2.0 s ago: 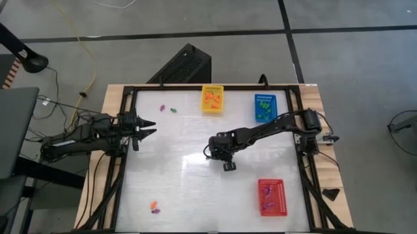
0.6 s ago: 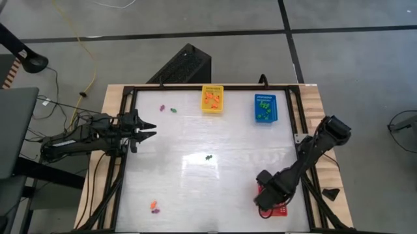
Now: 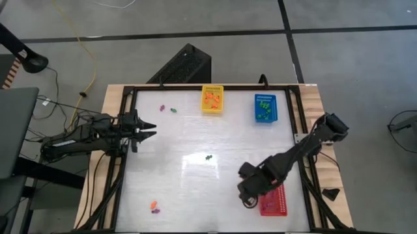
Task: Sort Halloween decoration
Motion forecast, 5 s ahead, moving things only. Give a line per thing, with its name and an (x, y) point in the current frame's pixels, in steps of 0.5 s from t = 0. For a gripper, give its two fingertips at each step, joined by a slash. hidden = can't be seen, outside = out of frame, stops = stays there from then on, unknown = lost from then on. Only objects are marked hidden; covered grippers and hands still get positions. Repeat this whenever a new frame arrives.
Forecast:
robot's right gripper: (251, 193)/(257, 186) (196, 144)/(200, 138) (166, 113)/(170, 109) (167, 108)/(172, 104) (171, 113)/(175, 109) (173, 112)/(175, 110) (172, 113)/(172, 112) (182, 121)/(183, 120) (220, 114)/(220, 113) (260, 108)/(260, 107) (266, 109)/(268, 108)

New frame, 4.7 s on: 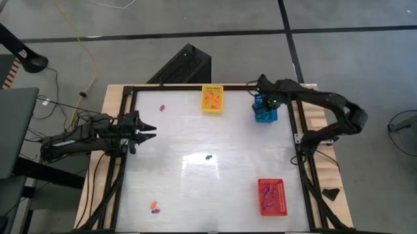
robot's left gripper: (156, 128)/(156, 133) (156, 124)/(156, 129) (158, 125)/(159, 130) (168, 133)/(167, 138) (162, 105)/(165, 108) (161, 113)/(164, 114) (162, 163)/(162, 167) (159, 211)/(155, 216) (159, 209)/(156, 214) (159, 208)/(156, 213) (157, 211)/(154, 216)
robot's right gripper: (265, 108)/(266, 108) (266, 110)/(270, 108) (253, 111)/(258, 108) (213, 134)/(216, 128) (207, 146)/(209, 139) (208, 145)/(210, 138) (209, 144)/(211, 137) (208, 140)/(210, 132) stops

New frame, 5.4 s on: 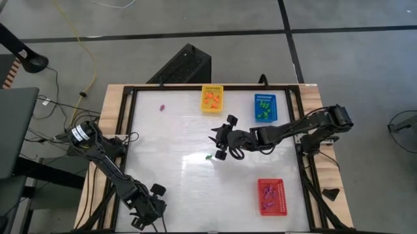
purple toy: hidden hidden (194, 167) (205, 136) (225, 188) (253, 204) (264, 200) stops
robot's left gripper: (157, 210)/(156, 212) (162, 208)/(162, 209) (194, 166)/(194, 166) (205, 136)/(205, 137) (226, 190)/(226, 190) (256, 204)/(256, 204) (266, 201)/(266, 201) (265, 198)/(264, 199) (254, 185)/(251, 191) (213, 165)/(212, 167) (174, 113)/(175, 114)
robot's right gripper: (209, 137)/(211, 130) (209, 142)/(212, 135) (221, 152)/(224, 146) (230, 155)/(233, 149) (239, 151)/(243, 145) (244, 148)/(249, 143) (246, 147)/(250, 141) (245, 147)/(250, 141) (245, 143)/(250, 137) (243, 139)/(248, 134) (237, 140)/(242, 135)

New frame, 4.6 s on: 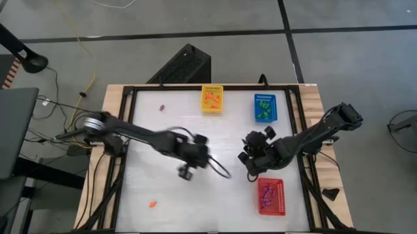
robot's left gripper: (204, 158)/(203, 159) (169, 108)/(170, 110) (161, 104)/(166, 109) (158, 109)/(163, 113) (157, 158)/(159, 165) (153, 194)/(154, 203) (155, 200)/(153, 210) (156, 200)/(154, 211) (156, 198)/(154, 205) (157, 197)/(157, 198) (205, 148)/(205, 149)
robot's right gripper: (242, 139)/(248, 134) (236, 140)/(240, 135) (235, 138)/(239, 133) (235, 139)/(239, 133) (235, 139)/(239, 133) (234, 137)/(239, 132) (232, 144)/(236, 138) stops

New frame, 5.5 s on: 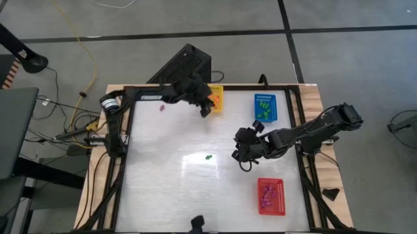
purple toy: (162, 108) (162, 108) (162, 108) (162, 108) hidden hidden hidden (204, 166) (238, 203) (258, 201) (263, 196)
robot's left gripper: (215, 104)/(215, 104) (215, 95)/(217, 97) (197, 95)/(200, 101) (162, 103)/(166, 107) (162, 104)/(166, 108) (161, 107)/(165, 109) (169, 109)/(170, 109) (204, 172)/(204, 172) (242, 205)/(242, 206) (263, 200)/(263, 200) (266, 193)/(265, 196)
robot's right gripper: (233, 138)/(238, 133) (234, 141)/(238, 135) (234, 143)/(238, 137) (234, 149)/(238, 143) (233, 141)/(237, 135) (233, 141)/(237, 135) (234, 141)/(238, 135) (241, 139)/(246, 134) (242, 138)/(246, 133) (243, 142)/(247, 136) (242, 136)/(247, 131)

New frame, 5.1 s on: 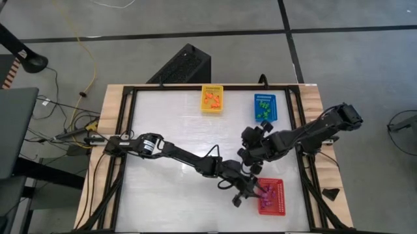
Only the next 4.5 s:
green toy: hidden hidden (208, 157) (208, 157) (208, 157) (208, 157) hidden hidden (263, 116) (263, 109)
robot's left gripper: (266, 193)/(264, 197) (256, 188)/(250, 196) (203, 170)/(199, 176) (204, 152)/(203, 158) (211, 153)/(210, 160) (211, 154)/(210, 160) (212, 154)/(212, 154) (245, 128)/(245, 128) (269, 114)/(269, 114) (264, 107)/(265, 111)
robot's right gripper: (242, 136)/(247, 130) (242, 136)/(247, 130) (241, 134)/(246, 129) (239, 134)/(244, 129) (239, 135)/(244, 129) (239, 135)/(244, 130) (239, 136)/(244, 131) (245, 136)/(249, 130) (256, 132)/(261, 128) (257, 133)/(263, 129)

